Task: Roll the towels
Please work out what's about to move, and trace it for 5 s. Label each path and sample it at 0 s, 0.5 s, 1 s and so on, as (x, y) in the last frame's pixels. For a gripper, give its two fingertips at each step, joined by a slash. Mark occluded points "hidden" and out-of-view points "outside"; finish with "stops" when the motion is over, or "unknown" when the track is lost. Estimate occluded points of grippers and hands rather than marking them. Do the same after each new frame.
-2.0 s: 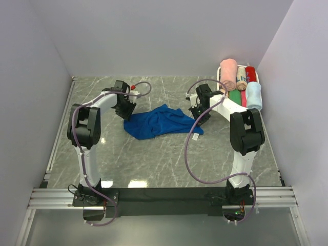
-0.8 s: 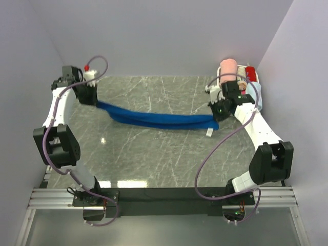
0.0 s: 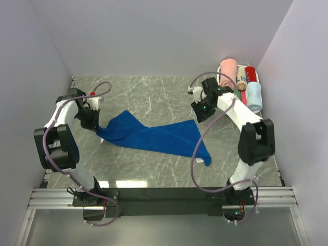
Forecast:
blue towel: (156, 137) (156, 137) (159, 135) (158, 127) (148, 122) (148, 128) (150, 119) stops
robot's left gripper: (99, 132)/(99, 132) (100, 129)/(100, 129) (101, 123)/(101, 123) (94, 106)/(94, 106) (78, 107)/(78, 107) (92, 106)/(93, 106) (87, 100)/(93, 98) (102, 115)/(102, 115) (107, 107)/(107, 107) (100, 94)/(102, 94) (102, 123)/(102, 123)
robot's right gripper: (199, 122)/(203, 120) (194, 123)/(200, 120) (190, 124)/(190, 124) (214, 104)/(214, 104) (224, 116)/(224, 116) (202, 98)/(202, 98) (200, 100)/(204, 98) (197, 123)/(197, 123) (197, 129)/(197, 129) (197, 129)/(197, 129) (202, 130)/(202, 130)

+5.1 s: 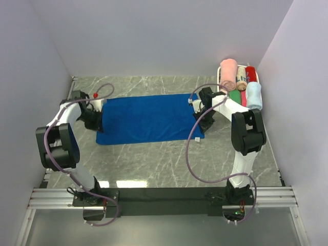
blue towel: (150, 119) (150, 119) (150, 121) (150, 124) (150, 128) stops
robot's left gripper: (103, 132)/(103, 132) (99, 142)/(99, 142) (96, 143)/(96, 143) (93, 144)/(93, 144) (91, 149)/(91, 149) (91, 126)/(96, 126) (88, 96)/(100, 99) (90, 99)/(99, 101) (90, 100)/(99, 101) stops
robot's right gripper: (202, 133)/(202, 133) (202, 136)/(202, 136) (204, 139)/(204, 139) (207, 145)/(207, 145) (206, 152)/(206, 152) (195, 139)/(201, 135) (199, 103)/(205, 101) (200, 108)/(203, 106) (198, 109)/(199, 109) stops

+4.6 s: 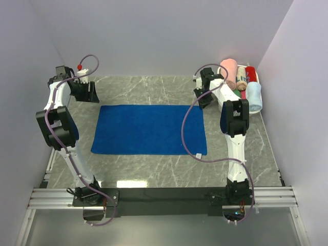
blue towel: (150, 130) (150, 130) (150, 130) (150, 130) (150, 130) (150, 129) (150, 128) (149, 131) (149, 136) (149, 138) (149, 139)
robot's left gripper: (91, 101)/(99, 101) (93, 103)/(101, 102) (101, 106)/(106, 107) (101, 105)/(102, 106) (101, 105)/(104, 106) (104, 105)/(105, 106) (102, 103)/(102, 103) (95, 110)/(95, 110) (94, 127)/(94, 127) (92, 135)/(92, 135) (92, 144)/(92, 144)
robot's right gripper: (201, 108)/(203, 108) (200, 108)/(200, 108) (199, 108)/(199, 108) (199, 108)/(199, 108) (200, 108)/(200, 108) (199, 107)/(199, 107) (199, 102)/(199, 102) (200, 109)/(200, 109) (202, 125)/(202, 125) (205, 132)/(205, 132) (204, 140)/(204, 140)

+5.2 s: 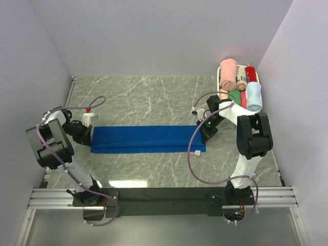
blue towel: (149, 139) (149, 139) (149, 139) (149, 139) (148, 135) (148, 132) (148, 132) (150, 133) stops
robot's left gripper: (92, 145)/(92, 145) (92, 146)/(92, 146) (91, 147)/(93, 148) (95, 132)/(96, 133) (98, 130)/(99, 130) (96, 122)/(98, 121) (97, 127)/(98, 127) (98, 139)/(99, 139) (99, 142)/(100, 142) (97, 135)/(98, 135) (96, 134)/(98, 134)
robot's right gripper: (203, 142)/(203, 142) (203, 143)/(203, 143) (204, 142)/(207, 140) (198, 128)/(200, 128) (199, 130)/(199, 130) (198, 121)/(201, 120) (201, 129)/(202, 128) (204, 137)/(205, 137) (203, 129)/(206, 127) (205, 139)/(205, 139) (204, 135)/(206, 134)

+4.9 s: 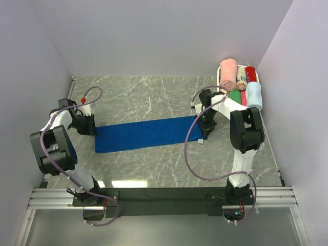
blue towel: (151, 134) (151, 134) (151, 134) (151, 134) (147, 135) (142, 135) (140, 135) (140, 135) (140, 135) (140, 135) (142, 131)
robot's left gripper: (96, 134)/(98, 135) (94, 130)/(97, 130) (95, 131)/(98, 131) (93, 130)/(99, 130) (91, 126)/(104, 125) (90, 122)/(102, 120) (89, 121)/(101, 120) (89, 122)/(101, 121) (100, 128)/(104, 128) (109, 139)/(109, 139) (121, 110)/(121, 110)
robot's right gripper: (204, 137)/(206, 136) (203, 131)/(210, 129) (204, 134)/(208, 133) (205, 133)/(205, 133) (193, 130)/(193, 130) (175, 133)/(175, 133) (167, 137)/(167, 137) (164, 138)/(166, 137) (172, 122)/(175, 121) (175, 121)/(178, 120) (176, 147)/(177, 147)

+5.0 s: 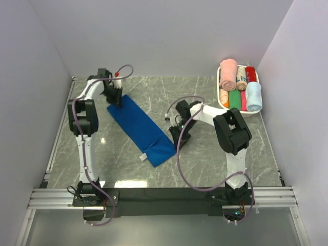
blue towel: (142, 131) (143, 130) (143, 129) (146, 125) (147, 125) (147, 125) (147, 125) (147, 125) (148, 127) (148, 127) (147, 124)
robot's left gripper: (122, 107)/(122, 107) (124, 98)/(124, 98) (131, 112)/(131, 112) (145, 103)/(147, 103) (121, 72)/(133, 74) (124, 127)/(127, 129) (133, 154)/(135, 163) (141, 155)/(141, 161) (143, 159)/(143, 159) (144, 157)/(144, 157) (143, 142)/(143, 142)
robot's right gripper: (176, 150)/(177, 150) (172, 139)/(174, 138) (170, 148)/(171, 148) (161, 158)/(163, 158) (165, 133)/(168, 132) (150, 138)/(151, 137) (150, 148)/(151, 148) (150, 148)/(151, 148) (153, 149)/(153, 149) (160, 138)/(161, 138) (166, 132)/(168, 132)

